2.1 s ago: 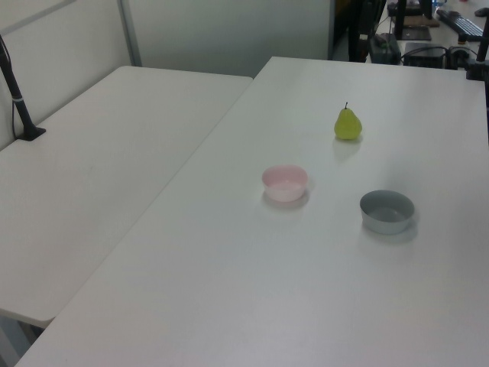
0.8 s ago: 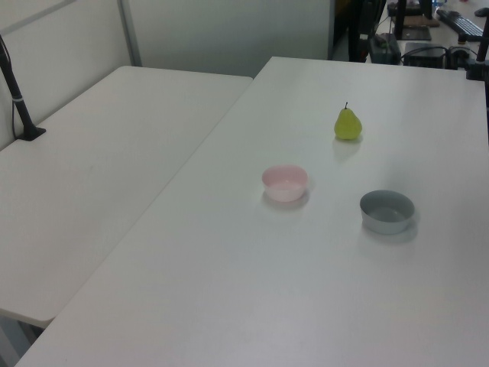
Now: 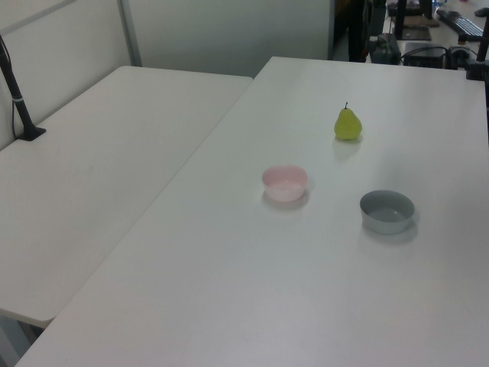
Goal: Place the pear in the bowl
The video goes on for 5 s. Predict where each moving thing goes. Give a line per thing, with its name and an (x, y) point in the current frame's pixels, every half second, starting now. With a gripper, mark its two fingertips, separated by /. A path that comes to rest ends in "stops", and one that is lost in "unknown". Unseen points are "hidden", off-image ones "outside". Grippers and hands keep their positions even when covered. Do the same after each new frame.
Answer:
green pear: (348, 125) (348, 125) (348, 125) (348, 125) (348, 125) (348, 124) (347, 120) (355, 99) (362, 76) (365, 62) (365, 59)
gripper: (366, 39)/(369, 51) (366, 51)/(369, 63) (360, 75)/(360, 88) (352, 96)/(352, 110) (352, 110)/(351, 125) (349, 118)/(349, 132) (349, 119)/(348, 129) (356, 96)/(355, 107) (363, 71)/(362, 81) (366, 59)/(365, 67) (369, 56)/(368, 64)

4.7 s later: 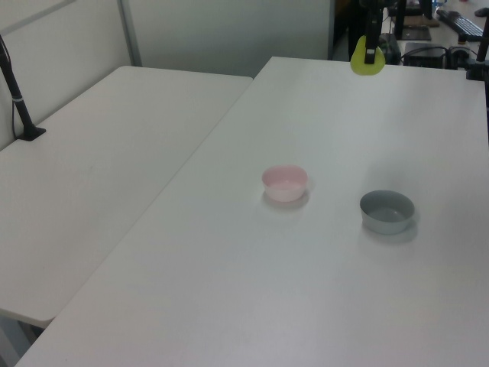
green pear: (368, 57) (363, 60) (321, 97) (302, 134) (294, 158) (291, 175) stops
gripper: (370, 55)/(368, 63) (365, 59)/(364, 67) (326, 93)/(322, 101) (306, 131)/(301, 141) (297, 155)/(293, 166) (294, 171)/(291, 184) (295, 167)/(291, 186) (291, 154)/(286, 173) (316, 115)/(310, 132) (358, 61)/(350, 75) (379, 41)/(370, 54)

